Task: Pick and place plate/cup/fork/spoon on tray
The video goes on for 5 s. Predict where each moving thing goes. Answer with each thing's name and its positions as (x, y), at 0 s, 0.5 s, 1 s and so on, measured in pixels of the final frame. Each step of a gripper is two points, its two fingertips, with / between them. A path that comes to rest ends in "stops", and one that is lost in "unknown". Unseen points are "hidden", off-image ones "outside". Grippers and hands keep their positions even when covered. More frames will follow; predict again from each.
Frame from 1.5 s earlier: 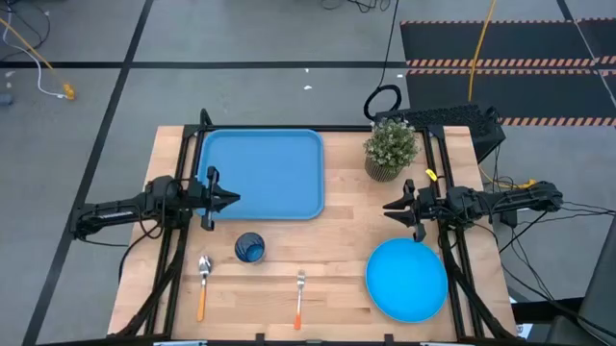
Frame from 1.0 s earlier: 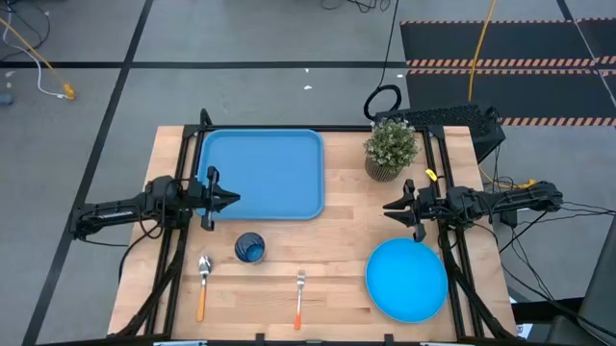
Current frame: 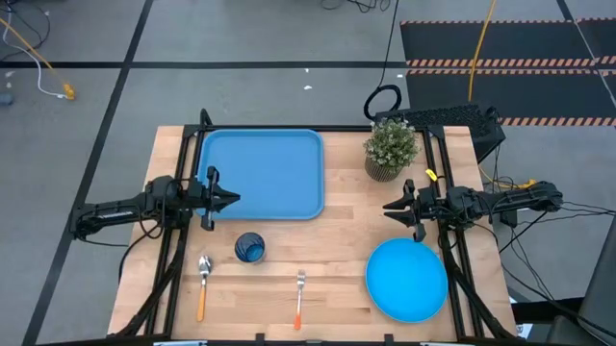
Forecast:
round blue plate: (406, 280) (406, 280) (406, 280) (406, 280) (406, 280) (406, 280) (406, 280) (407, 278) (407, 276) (396, 268) (367, 252)
robot's left gripper: (240, 197)/(240, 199) (240, 197)/(240, 199) (238, 194)/(237, 196) (232, 189)/(231, 190) (218, 177)/(218, 179) (243, 183)/(243, 185) (270, 195)/(270, 197) (277, 203)/(276, 206) stops
robot's right gripper: (383, 215)/(382, 209) (383, 215)/(382, 209) (389, 206)/(387, 201) (391, 202)/(390, 197) (412, 188)/(409, 183) (370, 189)/(372, 183) (406, 228)/(408, 222) (410, 243)/(413, 238) (408, 244)/(414, 234) (413, 245)/(413, 245) (393, 241)/(393, 241)

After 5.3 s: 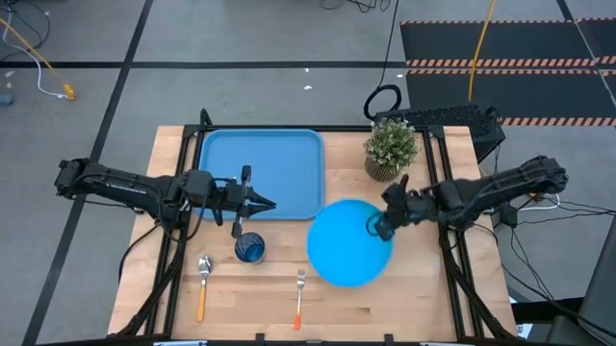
round blue plate: (349, 242) (321, 205) (285, 176) (271, 166) (262, 162) (265, 168) stops
robot's left gripper: (276, 204)/(276, 206) (275, 208)/(275, 210) (271, 208)/(271, 211) (272, 190)/(272, 193) (271, 188)/(271, 191) (268, 195)/(269, 198) (268, 199)/(268, 201) (267, 203)/(267, 205) stops
robot's right gripper: (379, 216)/(379, 216) (349, 180)/(349, 180) (307, 146)/(307, 146) (289, 137)/(289, 137) (284, 138)/(284, 138) (281, 138)/(282, 138) (279, 141)/(284, 135) (300, 145)/(305, 138) (302, 153)/(307, 146) (309, 153)/(314, 146) (324, 179)/(326, 170)

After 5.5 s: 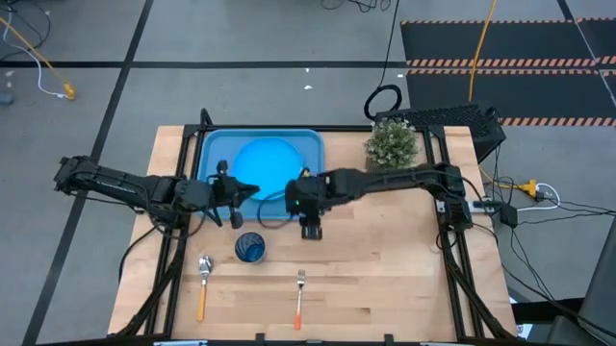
translucent blue cup: (250, 248) (250, 248) (250, 248) (248, 246) (246, 244) (252, 229) (266, 204) (278, 185) (287, 187) (296, 189) (301, 190)
robot's left gripper: (260, 187)/(260, 189) (251, 222)/(251, 224) (245, 235)/(245, 237) (240, 231)/(241, 239) (240, 221)/(244, 236) (242, 226)/(243, 228) (262, 194)/(263, 194) (282, 176)/(282, 177) (294, 182)/(295, 183) (296, 178)/(297, 183) (295, 161)/(297, 170)
robot's right gripper: (300, 221)/(300, 210) (311, 212)/(312, 201) (324, 206)/(325, 196) (322, 204)/(324, 194) (326, 205)/(327, 195) (335, 206)/(336, 196) (337, 202)/(339, 192) (351, 193)/(354, 183) (359, 192)/(362, 182) stops

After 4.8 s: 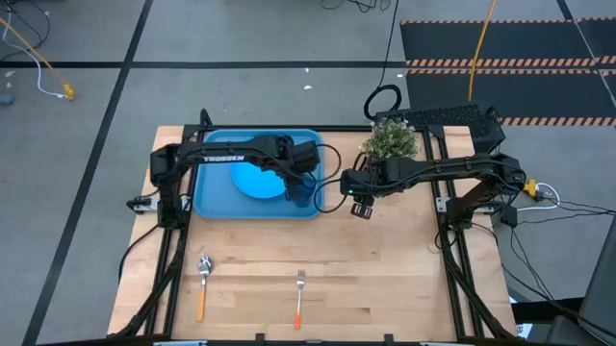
robot's left gripper: (295, 169)/(297, 177) (293, 152)/(294, 161) (287, 149)/(290, 159) (261, 156)/(264, 165) (258, 171)/(260, 180) (256, 178)/(258, 187) stops
robot's right gripper: (359, 192)/(362, 182) (354, 192)/(356, 182) (347, 202)/(347, 192) (326, 189)/(326, 178) (311, 196)/(309, 185) (306, 200)/(305, 190) (311, 195)/(311, 184) (315, 221)/(315, 211) (316, 215)/(315, 206) (317, 213)/(316, 209) (326, 218)/(326, 215)

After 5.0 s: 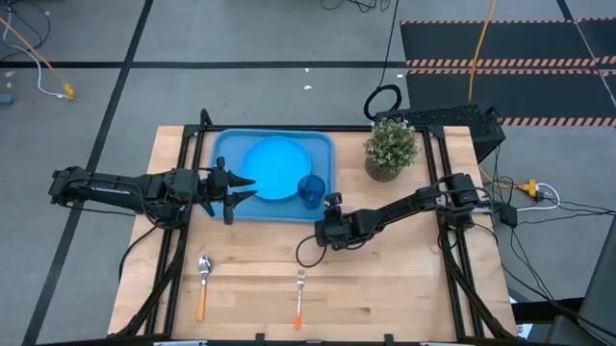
round blue plate: (275, 168) (295, 177) (298, 181) (296, 185) (294, 189) (302, 199) (302, 207) (307, 210) stops
translucent blue cup: (311, 191) (325, 207) (328, 212) (330, 214) (332, 215) (341, 225) (344, 232) (347, 236) stops
blue rectangular tray: (270, 175) (288, 184) (292, 188) (290, 193) (288, 197) (296, 206) (295, 214) (299, 217) stops
robot's left gripper: (256, 182)/(258, 191) (256, 181)/(258, 190) (255, 173)/(258, 182) (254, 181)/(257, 189) (258, 194)/(259, 201) (253, 195)/(253, 203) (253, 198)/(253, 206) (253, 203)/(252, 211) (253, 201)/(253, 210) (253, 194)/(254, 203) (258, 195)/(259, 204)
robot's right gripper: (326, 218)/(326, 215) (335, 235)/(334, 233) (336, 240)/(336, 240) (335, 242)/(334, 241) (347, 242)/(346, 241) (353, 253)/(352, 253) (357, 258)/(357, 257) (361, 264)/(360, 263) (360, 266)/(357, 261) (363, 261)/(361, 253) (352, 254)/(350, 246)

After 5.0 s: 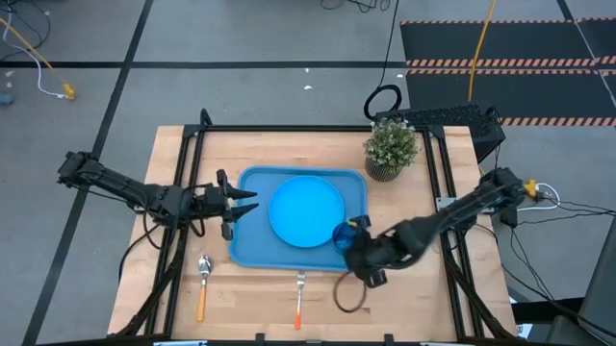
translucent blue cup: (346, 238) (346, 238) (347, 238) (349, 234) (349, 234) (350, 233) (351, 232) (352, 226) (353, 219) (352, 210) (351, 199)
robot's right gripper: (352, 254)/(350, 246) (353, 250)/(351, 242) (353, 249)/(352, 242) (352, 244)/(352, 244) (353, 244)/(353, 244) (354, 243)/(354, 243) (355, 244)/(355, 244) (357, 244)/(357, 244) (356, 236)/(356, 236) (350, 223)/(350, 223) (351, 213)/(351, 213)

